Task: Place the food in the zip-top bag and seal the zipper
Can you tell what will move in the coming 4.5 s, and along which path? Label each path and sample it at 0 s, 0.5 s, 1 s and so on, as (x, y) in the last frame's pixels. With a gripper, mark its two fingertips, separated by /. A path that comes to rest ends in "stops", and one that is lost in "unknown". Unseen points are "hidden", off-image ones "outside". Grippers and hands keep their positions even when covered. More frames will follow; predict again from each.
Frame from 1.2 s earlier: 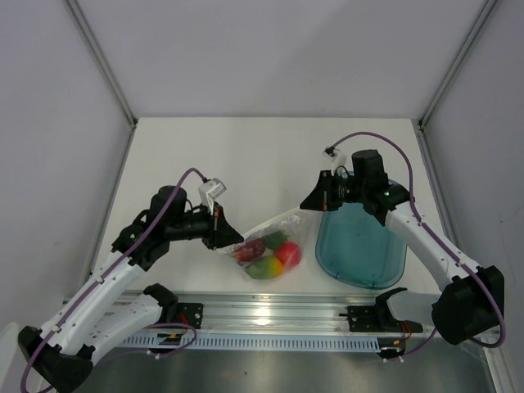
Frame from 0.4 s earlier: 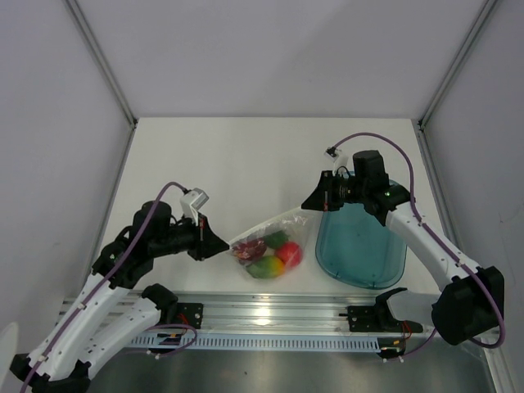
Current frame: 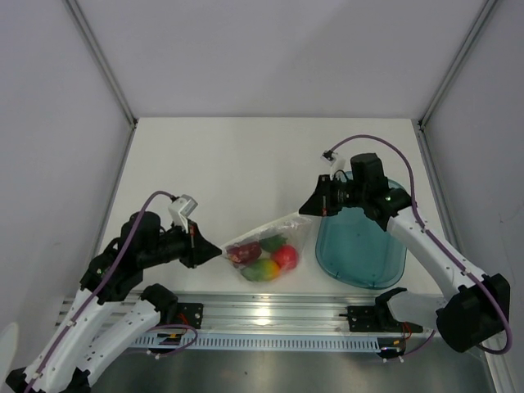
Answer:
clear zip-top bag: (269, 247) (253, 255) (253, 239) (249, 219) (240, 195) (241, 186) stops
dark red apple: (243, 253) (229, 257) (235, 236) (234, 214) (226, 189) (230, 178) stops
green-orange mango: (260, 270) (245, 277) (248, 261) (245, 236) (235, 205) (236, 194) stops
red tomato: (284, 257) (274, 267) (276, 253) (272, 232) (263, 203) (262, 193) stops
small dark green fruit: (273, 243) (261, 250) (261, 236) (258, 217) (252, 193) (254, 182) stops
white radish: hidden hidden (242, 265) (241, 251) (240, 223) (237, 211) stops
robot's left gripper: (220, 249)/(220, 249) (205, 249)/(205, 249) (224, 224)/(227, 224) (185, 189)/(214, 185) (200, 222)/(224, 221) (201, 228)/(224, 227) (197, 232)/(220, 229) (199, 235)/(222, 232) (211, 238)/(232, 233) (229, 235)/(245, 230)
robot's right gripper: (300, 211)/(300, 211) (289, 216)/(289, 216) (275, 196)/(275, 196) (259, 172)/(259, 172) (257, 157)/(257, 157) (265, 151)/(265, 151) (258, 148)/(271, 157) (263, 141)/(282, 150) (279, 150)/(299, 157) (302, 178)/(324, 184)

